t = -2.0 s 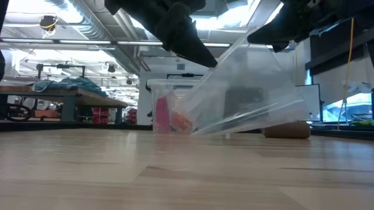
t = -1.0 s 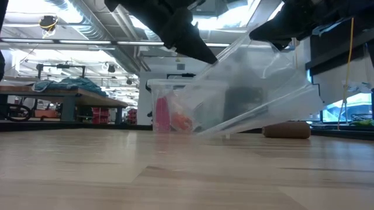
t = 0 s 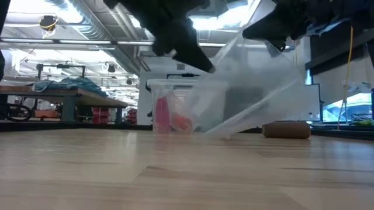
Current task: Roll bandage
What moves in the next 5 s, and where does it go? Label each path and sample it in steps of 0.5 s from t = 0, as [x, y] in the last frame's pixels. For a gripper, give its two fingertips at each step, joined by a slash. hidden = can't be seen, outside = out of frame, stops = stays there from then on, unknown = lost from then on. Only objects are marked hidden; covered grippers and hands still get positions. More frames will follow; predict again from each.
clear zipper bag: [248, 90] [236, 84] [225, 78] [220, 79] [214, 80] [219, 82] [218, 84] [208, 86] [191, 89] [193, 89] [185, 90]
robot's left gripper: [213, 71]/[213, 71] [188, 63]/[188, 63] [193, 51]/[193, 51] [196, 48]/[196, 48] stops
robot's right gripper: [245, 33]/[244, 34] outside [219, 14]/[213, 3] [198, 42]/[194, 30] [213, 67]/[206, 56] [194, 32]/[191, 23] [209, 59]/[202, 50] [198, 34]/[194, 23] [205, 60]/[199, 49] [200, 41]/[195, 30] [201, 67]/[197, 56]

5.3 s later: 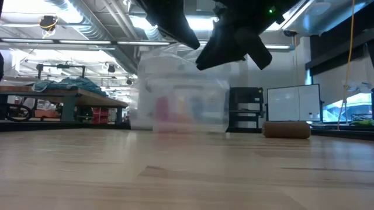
clear zipper bag: [181, 91] [185, 94] [181, 96] [183, 101] [187, 106] [191, 111] [193, 113] [194, 115] [194, 118] [195, 107] [195, 93]
robot's left gripper: [197, 47]/[197, 47] [190, 51]/[190, 51] [196, 45]/[196, 45] [195, 46]/[195, 46] [193, 50]/[193, 49] [196, 73]/[196, 74] [194, 82]/[196, 80] [194, 100]/[195, 100] [195, 108]/[195, 107] [188, 106]/[188, 106] [189, 56]/[189, 56]
robot's right gripper: [199, 69]/[198, 65] [213, 70]/[213, 69] [212, 84]/[212, 84] [215, 100]/[215, 100] [211, 97]/[211, 97] [212, 99]/[212, 99] [215, 102]/[215, 102] stops

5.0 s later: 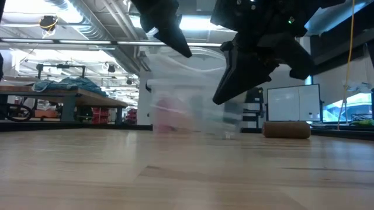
clear zipper bag: [195, 93] [193, 91] [194, 95] [197, 99] [200, 103] [205, 105] [210, 108] [213, 105] [213, 97] [210, 98] [209, 99]
robot's left gripper: [189, 56]/[189, 56] [190, 57]/[190, 57] [194, 54]/[194, 54] [203, 45]/[204, 45] [193, 54]/[193, 54] [194, 58]/[194, 58] [202, 63]/[202, 63] [203, 77]/[203, 77] [197, 72]/[197, 72] stops
robot's right gripper: [216, 103]/[216, 102] [218, 88]/[217, 88] [206, 64]/[204, 56] [203, 84]/[200, 74] [211, 110]/[203, 99] [208, 115]/[202, 106] [192, 115]/[191, 105] [192, 117]/[192, 106] [199, 77]/[200, 72] [208, 46]/[209, 46] [271, 39]/[271, 40]

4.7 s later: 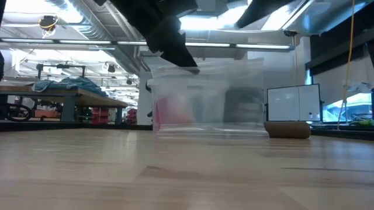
clear zipper bag: [209, 99] [209, 99] [209, 99] [209, 99] [209, 99] [212, 98] [228, 90] [221, 91] [215, 92] [213, 94] [211, 97]
brown bandage roll: [286, 130] [286, 130] [286, 130] [287, 129] [289, 123] [264, 41] [227, 19] [223, 23] [221, 28] [226, 45] [232, 66]
robot's left gripper: [197, 72]/[197, 72] [197, 73]/[197, 73] [197, 73]/[197, 73] [197, 73]/[197, 73] [197, 73]/[197, 73] [199, 71]/[199, 71] [212, 59]/[212, 59] [213, 58]/[213, 58] [216, 54]/[216, 54] [217, 48]/[217, 48] [218, 47]/[218, 47]
robot's right gripper: [238, 26]/[235, 29] [279, 71]/[280, 70] [273, 111]/[273, 108] [272, 138]/[272, 134] [272, 131]/[272, 130] [245, 38]/[244, 41] [211, 0]/[209, 2] outside [203, 14]/[202, 14] [206, 49]/[204, 47] [213, 70]/[213, 66]

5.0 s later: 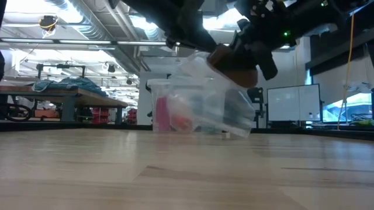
clear zipper bag: [211, 97] [212, 97] [213, 92] [215, 89] [223, 86] [219, 81] [230, 77] [235, 71] [233, 66] [232, 60] [237, 71]
brown bandage roll: [232, 66] [233, 72] [231, 69] [228, 69] [222, 56] [218, 49] [217, 41] [219, 41] [221, 48] [223, 55] [233, 75]
robot's left gripper: [218, 47]/[218, 47] [222, 43]/[222, 43] [228, 40]/[228, 40] [218, 55]/[218, 55] [210, 45]/[210, 45] [207, 35]/[207, 35] [205, 37]/[205, 37] [205, 37]/[205, 37] [204, 28]/[204, 28] [203, 20]/[203, 20] [200, 24]/[201, 21]
robot's right gripper: [213, 70]/[213, 66] [215, 77]/[214, 75] [209, 70]/[213, 70] [212, 55]/[217, 62] [264, 26]/[256, 32] [272, 47]/[264, 50] [259, 43]/[259, 43] [265, 12]/[265, 13] [261, 17]/[261, 17] [262, 5]/[262, 5] [266, 21]/[266, 21]

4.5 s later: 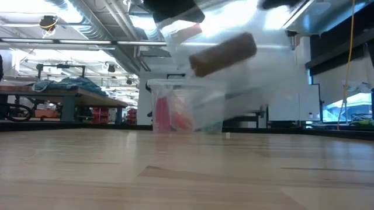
clear zipper bag: [232, 60] [237, 71] [243, 83] [246, 89] [246, 89] [248, 88] [250, 86] [237, 77] [224, 72] [217, 76] [206, 83]
brown bandage roll: [223, 55] [233, 75] [243, 96] [250, 109] [250, 109] [251, 108] [248, 105] [221, 90] [203, 79] [197, 87] [187, 96]
robot's left gripper: [203, 20]/[203, 20] [200, 24]/[201, 21] [173, 64]/[174, 59] [184, 95]/[186, 90] [190, 93]/[193, 88] [190, 93]/[193, 89] [192, 89]/[192, 89] [169, 35]/[169, 35] [155, 37]/[155, 37] [157, 33]/[157, 33] [158, 33]/[158, 33]
robot's right gripper: [262, 5]/[262, 5] [266, 21]/[266, 21] [270, 45]/[270, 45] [269, 43]/[269, 43] [269, 43]/[269, 43] [268, 43]/[268, 43] [268, 43]/[268, 43] [271, 12]/[266, 19] outside [166, 2]/[170, 12] [160, 26]/[163, 31]

